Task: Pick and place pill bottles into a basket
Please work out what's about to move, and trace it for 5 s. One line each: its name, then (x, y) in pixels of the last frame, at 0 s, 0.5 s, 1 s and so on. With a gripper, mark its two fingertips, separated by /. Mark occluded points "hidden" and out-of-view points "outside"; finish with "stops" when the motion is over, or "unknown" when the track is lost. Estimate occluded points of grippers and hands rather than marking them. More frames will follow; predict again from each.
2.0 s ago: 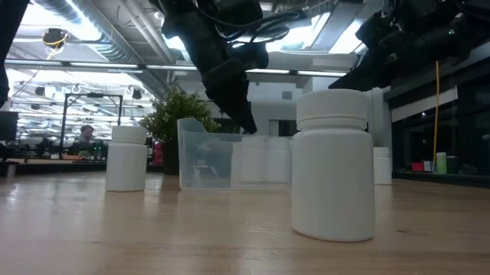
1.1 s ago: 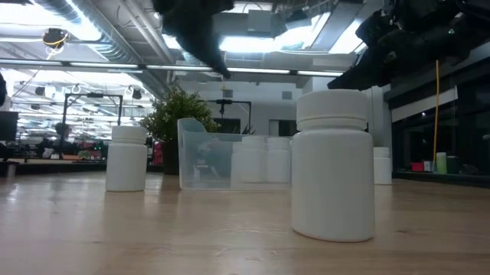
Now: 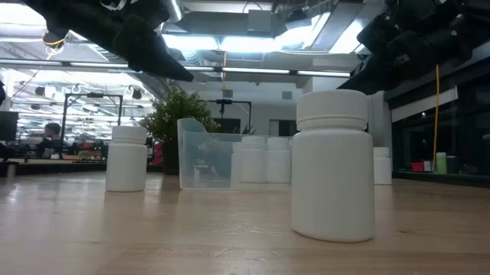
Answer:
robot's left gripper: (193, 79)/(193, 79) (195, 74)/(195, 74) (198, 69)/(198, 69) stops
robot's right gripper: (337, 97)/(336, 97) (346, 109)/(346, 109) (363, 126)/(363, 126) (376, 118)/(380, 121) (373, 123)/(387, 128) (379, 128)/(394, 132) (377, 148)/(392, 152) (372, 148)/(387, 151) (372, 157)/(386, 157) (374, 157)/(384, 157) (374, 154)/(381, 154)

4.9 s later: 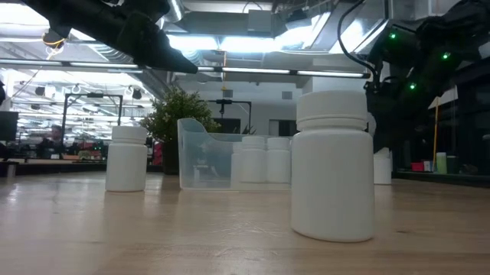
white pill bottle: (380, 166) hidden (312, 98) (305, 82) (297, 79) (289, 92) (292, 121) (293, 132) (295, 142) (296, 151) (295, 158)
robot's right gripper: (375, 157)/(383, 156) (341, 119)/(346, 122) (319, 89)/(319, 95) (315, 70)/(312, 76) (304, 65)/(299, 71) (293, 77)/(288, 82) (293, 107)/(287, 110) (290, 113)/(286, 115) (296, 132)/(292, 132) (294, 137)/(290, 137) (293, 145)/(290, 143)

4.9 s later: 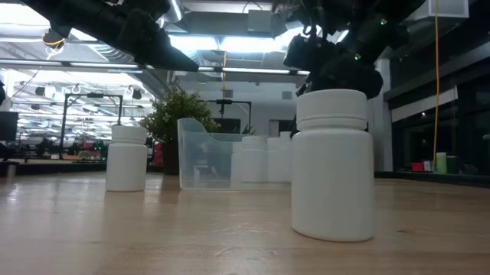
robot's left gripper: (198, 68)/(198, 68) (198, 69)/(198, 68) (198, 69)/(198, 68) (198, 69)/(198, 68) (198, 69)/(198, 68) (198, 69)/(198, 68) (198, 69)/(198, 68) (198, 70)/(198, 70) (197, 71)/(197, 71) (198, 64)/(192, 60) (177, 54)/(164, 43)
robot's right gripper: (293, 144)/(289, 143) (294, 145)/(290, 144) (295, 145)/(290, 143) (294, 145)/(291, 143) (295, 145)/(290, 143) (294, 146)/(290, 142) (288, 138)/(285, 135) (294, 72)/(291, 75) (322, 80)/(321, 81) (337, 81)/(337, 81) (337, 80)/(337, 80)

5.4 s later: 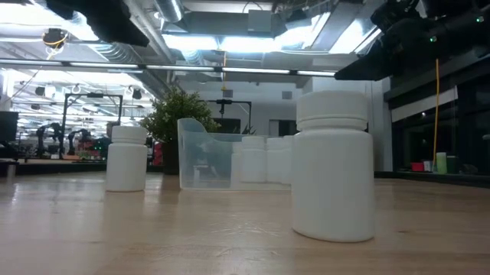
white pill bottle: (126, 159) (126, 159) (126, 159) (126, 159) (126, 159) (127, 159) (127, 148) (132, 105) (176, 79) (215, 72) (242, 99)
robot's left gripper: (147, 42)/(124, 21) (144, 78)/(125, 65) (142, 114)/(126, 109) (141, 136)/(126, 135) (137, 139)/(122, 139) (136, 139)/(124, 139) (134, 137)/(125, 137) (136, 89)/(127, 84) (168, 48)/(163, 43) (214, 64)/(210, 59) (243, 75)/(238, 71)

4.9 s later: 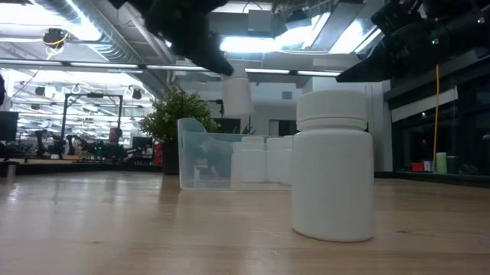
white pill bottle: (237, 92) (259, 117) (263, 135) (263, 153) (263, 159) stops
robot's left gripper: (235, 77)/(231, 74) (258, 98)/(257, 95) (262, 121)/(261, 120) (261, 140)/(261, 141) (263, 137)/(263, 140) (267, 132)/(268, 136) (277, 97)/(277, 100) (239, 66)/(235, 62) (201, 61)/(191, 50) (139, 38)/(112, 16) (72, 26)/outside

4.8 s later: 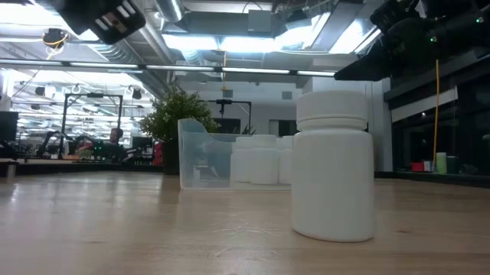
robot's left gripper: (81, 32)/(43, 0) (107, 41)/(75, 11) (135, 52)/(101, 20) (22, 86)/outside outside outside outside outside outside outside outside

